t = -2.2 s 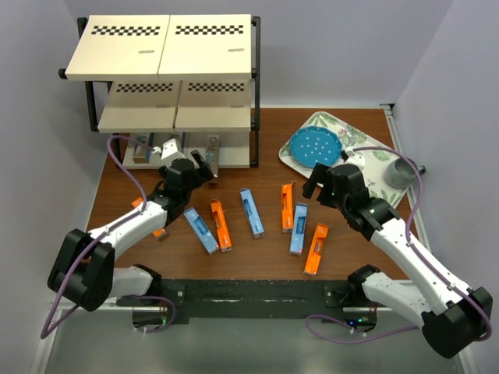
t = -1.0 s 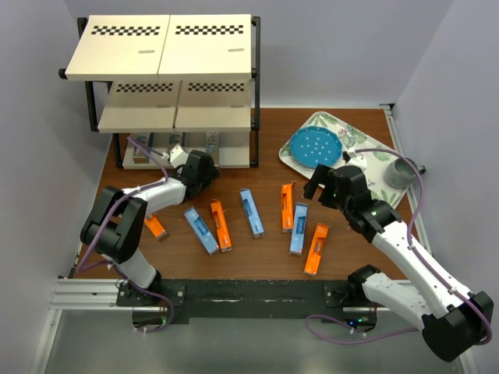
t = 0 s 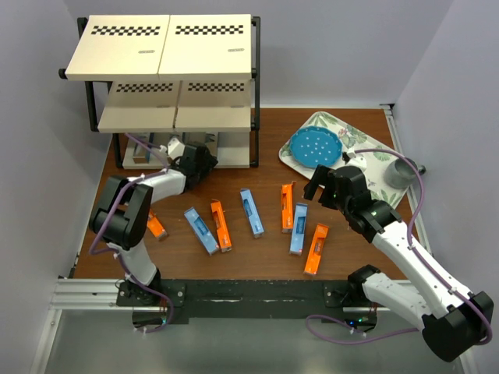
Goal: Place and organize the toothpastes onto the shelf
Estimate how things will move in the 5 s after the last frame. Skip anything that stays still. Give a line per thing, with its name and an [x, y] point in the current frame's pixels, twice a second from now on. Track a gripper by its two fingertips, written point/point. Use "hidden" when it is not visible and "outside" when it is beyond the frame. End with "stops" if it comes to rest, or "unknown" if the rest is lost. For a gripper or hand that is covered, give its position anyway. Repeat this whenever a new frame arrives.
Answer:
orange toothpaste box: [150, 218] [150, 218] [150, 218] [150, 218] [149, 217] [148, 210] [143, 190] [135, 147] [142, 115] [133, 106] [135, 117]
robot's left gripper: [196, 176]/[211, 160] [195, 174]/[211, 159] [163, 187]/[184, 172] [146, 221]/[166, 203] [145, 239]/[162, 221] [152, 232]/[160, 224] [146, 211]/[154, 204] [132, 175]/[143, 170] [136, 138]/[147, 137] [123, 122]/[135, 122] [116, 110]/[137, 109]
robot's right gripper: [306, 187]/[332, 195] [305, 188]/[331, 195] [296, 190]/[322, 195] [286, 193]/[310, 197] [282, 191]/[306, 195] [281, 192]/[304, 196] [280, 193]/[303, 196] [276, 196]/[300, 197] stops

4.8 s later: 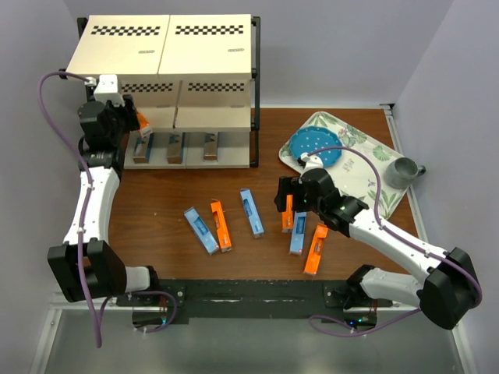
orange toothpaste box: [136, 118] [133, 115] [136, 115] [135, 114] [130, 110] [129, 110] [129, 110] [129, 109] [125, 107] stops
robot's left gripper: [117, 109]/[134, 109] [112, 121]/[140, 116] [124, 133]/[152, 124] [125, 140]/[151, 128] [116, 137]/[129, 130] [97, 135]/[117, 126] [98, 131]/[127, 121] [112, 131]/[135, 123] [109, 126]/[122, 122] [104, 122]/[112, 121] [107, 126]/[122, 124]

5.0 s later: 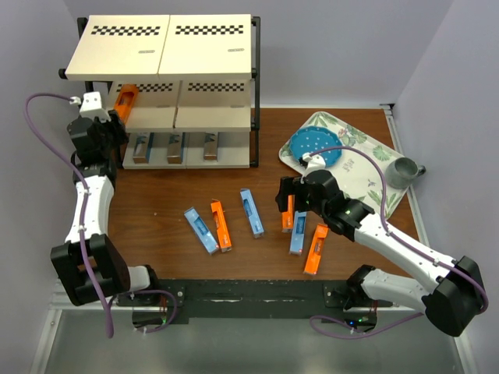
robot's left gripper: [107, 126]/[123, 124] [116, 124]/[128, 123] [119, 121]/[127, 120] [119, 121]/[123, 121] [115, 120]/[128, 119] [117, 118]/[130, 118] [120, 119]/[128, 119] [108, 124]/[127, 122] [121, 159]/[145, 152] [158, 205]/[177, 197] [161, 214]/[180, 204]
robot's right gripper: [276, 198]/[302, 194] [276, 198]/[302, 194] [276, 198]/[302, 194] [276, 198]/[302, 194] [277, 198]/[302, 194] [277, 198]/[302, 194] [277, 198]/[302, 194] [277, 198]/[302, 194] [277, 199]/[303, 194] [270, 207]/[294, 202] [250, 206]/[271, 201]

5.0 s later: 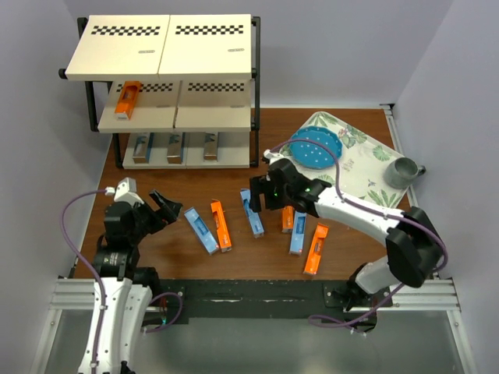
orange toothpaste box: [221, 226] [221, 226] [223, 227] [232, 229] [244, 204] [259, 191] [270, 184] [272, 184] [272, 185] [265, 184] [224, 158]
robot's left gripper: [161, 214]/[180, 204] [157, 212]/[179, 204] [160, 213]/[182, 206] [172, 209]/[192, 206] [188, 201]/[207, 202] [223, 194]/[242, 202] [243, 193]/[263, 200] [257, 190]/[269, 194] [258, 192]/[268, 194] [258, 192]/[266, 194] [207, 167]/[216, 168]
robot's right gripper: [250, 206]/[271, 201] [212, 204]/[233, 198] [213, 212]/[229, 207] [222, 215]/[231, 212] [240, 185]/[248, 186] [266, 173]/[272, 177] [276, 167]/[280, 173] [278, 171]/[282, 177] [279, 171]/[283, 177] [276, 164]/[286, 181] [280, 162]/[299, 177]

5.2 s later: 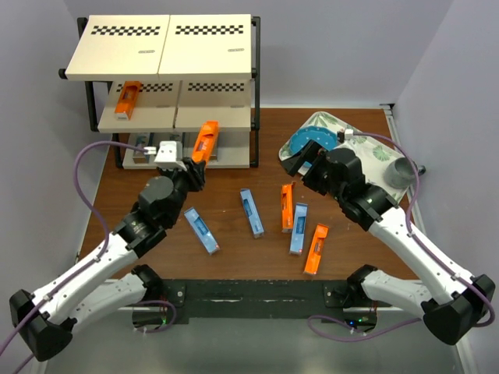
orange toothpaste box: [204, 145] [160, 119] [156, 102] [154, 95] [158, 99] stops
robot's left gripper: [192, 160]/[203, 160] [151, 132]/[162, 131] [146, 109]/[156, 108] [148, 103]/[157, 102] [148, 104]/[160, 102] [143, 103]/[163, 101] [123, 112]/[145, 105] [133, 146]/[152, 132] [137, 138]/[155, 123] [139, 134]/[157, 120] [140, 131]/[157, 117]
robot's right gripper: [283, 162]/[305, 175] [292, 168]/[316, 177] [300, 171]/[326, 177] [303, 173]/[331, 177] [303, 175]/[331, 178] [303, 176]/[331, 179] [305, 177]/[333, 180] [308, 180]/[337, 183] [311, 179]/[340, 181] stops

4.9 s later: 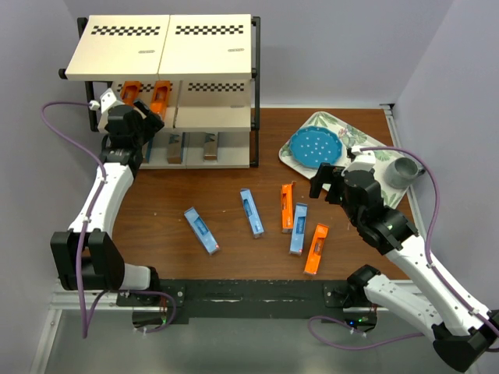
orange toothpaste box: [287, 208] [287, 208] [287, 208] [287, 208] [287, 208] [285, 207] [276, 195] [272, 194] stops
robot's left gripper: [140, 131]/[157, 117] [134, 128]/[155, 114] [131, 142]/[161, 138] [145, 165]/[175, 166] [159, 172]/[187, 176] [175, 179]/[200, 183] [212, 185]/[233, 194] [241, 192]/[263, 205] [247, 195]/[269, 204] [253, 198]/[270, 203] [259, 199]/[268, 202]
robot's right gripper: [312, 179]/[341, 181] [308, 179]/[337, 181] [294, 180]/[322, 181] [284, 187]/[305, 187] [281, 195]/[295, 195] [280, 195]/[288, 195] [275, 176]/[282, 178] [277, 174]/[282, 179] [278, 175]/[282, 181] [280, 176]/[283, 182] [279, 171]/[286, 185]

